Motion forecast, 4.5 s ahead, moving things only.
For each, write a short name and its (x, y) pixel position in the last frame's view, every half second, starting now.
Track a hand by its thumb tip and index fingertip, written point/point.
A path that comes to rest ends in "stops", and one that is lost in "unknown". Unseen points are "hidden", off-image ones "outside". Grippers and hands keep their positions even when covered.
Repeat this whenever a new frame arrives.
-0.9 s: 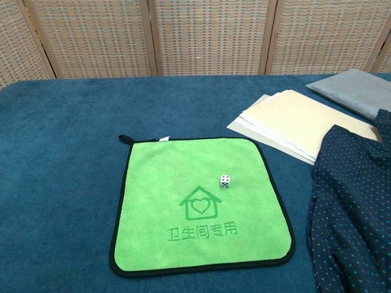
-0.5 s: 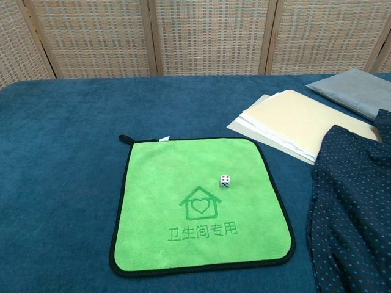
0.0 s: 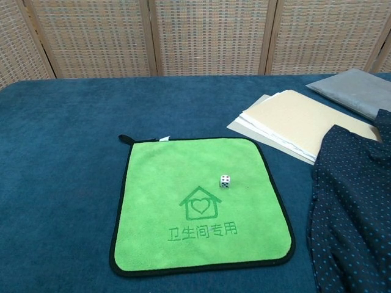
white die: (225, 181) (225, 181) (225, 181) (225, 181) (225, 181) (225, 181) (223, 179) (227, 151) (239, 141) (220, 165)
robot hand: outside (325, 159)/(305, 104) (272, 176)/(267, 147) (241, 186)/(237, 160) (226, 191)/(226, 170) (223, 185)/(224, 170) (223, 184)/(224, 172) (227, 156)/(228, 145) (249, 123)/(241, 93) (313, 142)/(298, 99)

